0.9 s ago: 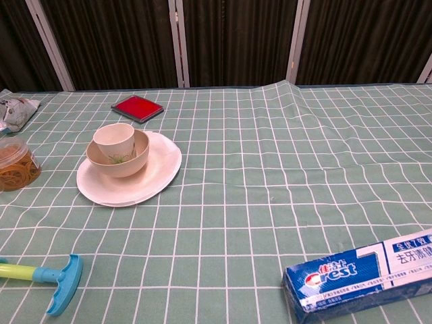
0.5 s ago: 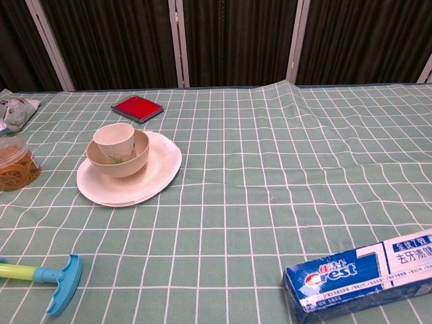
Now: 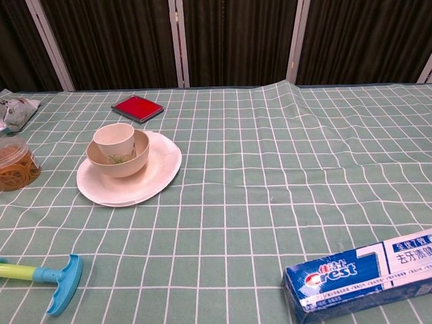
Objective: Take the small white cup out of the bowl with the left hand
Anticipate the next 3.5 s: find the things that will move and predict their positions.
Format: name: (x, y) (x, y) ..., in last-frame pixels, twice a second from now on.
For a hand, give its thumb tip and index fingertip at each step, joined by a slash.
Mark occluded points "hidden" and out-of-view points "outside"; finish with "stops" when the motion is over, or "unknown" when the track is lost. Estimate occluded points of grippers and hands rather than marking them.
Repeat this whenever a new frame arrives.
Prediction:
small white paper cup: (117, 146) (117, 146) (117, 146) (117, 133) (101, 120) (34, 146) (35, 177) (37, 188)
left robot hand: outside (63, 145)/(78, 109) (103, 149)/(109, 132) (107, 147)/(107, 142) (92, 141)/(90, 137) (16, 170)/(15, 165) (15, 194)/(19, 187) (9, 199)/(36, 163)

